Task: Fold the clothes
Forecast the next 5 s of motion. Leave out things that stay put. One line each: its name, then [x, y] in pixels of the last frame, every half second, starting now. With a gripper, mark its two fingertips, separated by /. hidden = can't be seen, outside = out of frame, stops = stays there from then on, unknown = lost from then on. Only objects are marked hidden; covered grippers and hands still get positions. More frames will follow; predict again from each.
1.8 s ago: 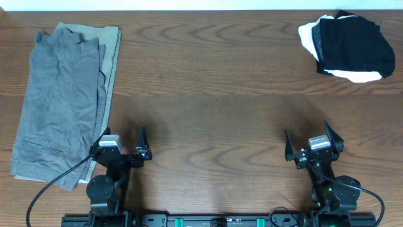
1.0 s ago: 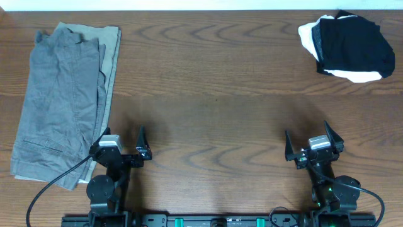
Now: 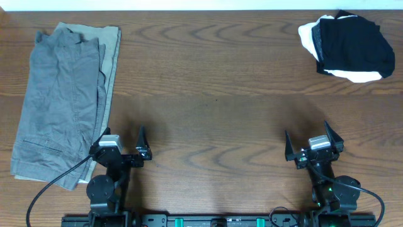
robot's left gripper: [112, 128]/[144, 127] [112, 128]/[144, 127] [112, 128]/[144, 127] [114, 127]/[146, 128] [127, 124]/[157, 128] [125, 98]/[155, 98] [128, 93]/[157, 90] [128, 95]/[157, 92] [79, 112]/[104, 93] [66, 134]/[91, 112] [56, 142]/[79, 119]
robot's right gripper: [286, 131]/[321, 121] [286, 131]/[321, 121] [286, 130]/[322, 121] [284, 128]/[321, 116] [280, 121]/[316, 104] [277, 73]/[309, 55] [275, 68]/[303, 54] [271, 72]/[298, 63] [275, 70]/[302, 64] [270, 72]/[298, 66] [268, 73]/[295, 68]

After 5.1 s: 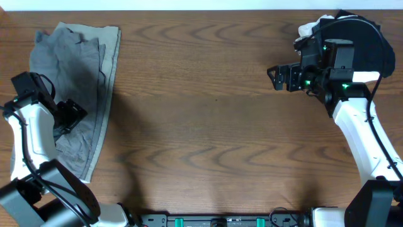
gray shorts: [60, 110] [60, 110] [60, 110] [64, 102] [91, 93] [152, 81] [191, 74] stops
robot's left gripper: [56, 140]/[80, 117] [70, 136]/[88, 119] [86, 127]/[87, 126] [81, 121]/[82, 121] [96, 69]/[97, 68] [181, 23]/[182, 23] [229, 43]/[230, 43] [231, 57]/[257, 57] [160, 87]/[188, 79] [150, 107]/[178, 96] [146, 106]/[174, 95]
robot's right gripper: [268, 70]/[295, 65] [268, 67]/[295, 65] [268, 67]/[295, 66] [269, 67]/[296, 66] [272, 67]/[294, 66] [296, 65]/[321, 68] [312, 66]/[341, 72] [312, 65]/[342, 72] [273, 74]/[301, 71] [218, 94]/[237, 88] [213, 89]/[234, 85]

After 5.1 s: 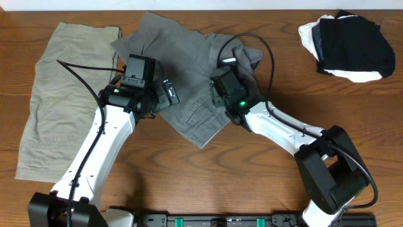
gray shorts: [192, 74] [204, 74] [215, 73] [220, 73] [220, 73] [220, 73] [220, 73] [220, 72] [224, 61] [255, 61] [244, 107]
robot's left gripper: [145, 106]/[173, 95] [146, 116]/[173, 105] [170, 128]/[199, 127] [191, 136]/[220, 135] [199, 139]/[225, 130] [203, 140]/[227, 131] [219, 138]/[230, 135] [215, 133]/[215, 132] [168, 83]/[168, 83] [149, 62]/[149, 62] [122, 85]/[123, 85]
robot's right gripper: [218, 85]/[237, 82] [248, 84]/[248, 84] [288, 73]/[288, 73] [287, 72]/[287, 72] [287, 73]/[287, 73] [287, 72]/[288, 73] [287, 72]/[288, 73] [287, 72]/[287, 72] [302, 58]/[302, 58] [333, 59]/[333, 59] [352, 90]/[352, 90]

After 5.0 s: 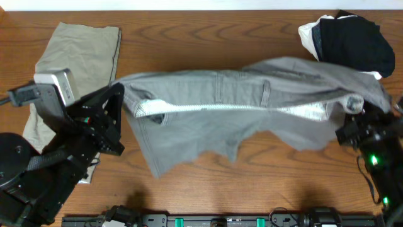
gray shorts: [244, 107] [244, 108] [236, 95] [235, 86] [236, 86] [237, 85] [237, 85] [237, 85] [240, 86] [244, 88] [245, 88]
robot's left gripper: [122, 85]/[123, 85] [146, 67]/[147, 67] [171, 42]/[172, 42] [163, 44]/[191, 38] [161, 73]/[190, 68] [180, 83]/[209, 84] [177, 94]/[206, 95] stops
robot's right gripper: [352, 90]/[352, 90] [333, 76]/[333, 76] [292, 45]/[292, 45] [263, 36]/[288, 43] [252, 60]/[279, 61] [298, 76]/[327, 90] [312, 101]/[330, 119] [306, 115]/[312, 121] [321, 115]/[321, 115] [321, 107]/[335, 117] [318, 127]/[329, 138]

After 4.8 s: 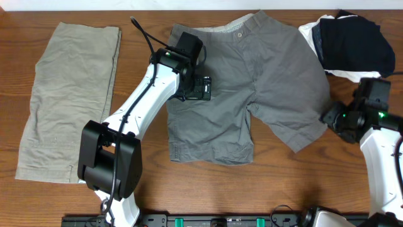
gray shorts: [244, 88] [245, 88] [243, 87] [240, 85] [242, 87] [242, 87] [242, 87] [242, 87] [243, 87] [244, 88] [252, 95]
robot's right gripper: [324, 115]/[337, 126] [312, 131]/[322, 141] [311, 116]/[311, 116] [269, 101]/[271, 101] [280, 100]/[302, 109] [320, 104]/[336, 125] [318, 102]/[338, 120] [309, 103]/[327, 118] [322, 108]/[322, 108] [327, 99]/[327, 99] [342, 107]/[342, 107]

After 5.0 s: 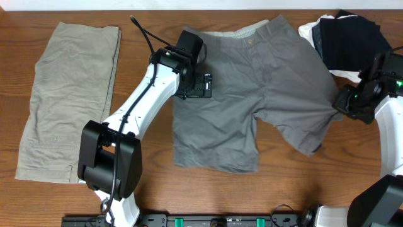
gray shorts: [252, 95] [259, 100] [259, 100] [259, 100] [259, 100] [238, 100] [214, 102] [203, 107] [198, 109] [199, 108] [194, 111]
robot's left gripper: [179, 91]/[207, 92] [179, 91]/[207, 92] [179, 95]/[208, 96] [197, 72]/[218, 80] [203, 70]/[216, 78] [183, 74]/[196, 78] [141, 98]/[166, 93] [138, 103]/[165, 96] [139, 97]/[165, 90] [141, 96]/[168, 89] [147, 94]/[173, 89]
robot's right gripper: [342, 107]/[342, 107] [338, 91]/[367, 109] [310, 86]/[337, 99] [307, 83]/[330, 93] [307, 84]/[330, 94] [306, 84]/[330, 94] [298, 81]/[323, 90] [276, 93]/[296, 102] [270, 103]/[285, 114] [274, 90]/[274, 90] [221, 109]/[231, 104]

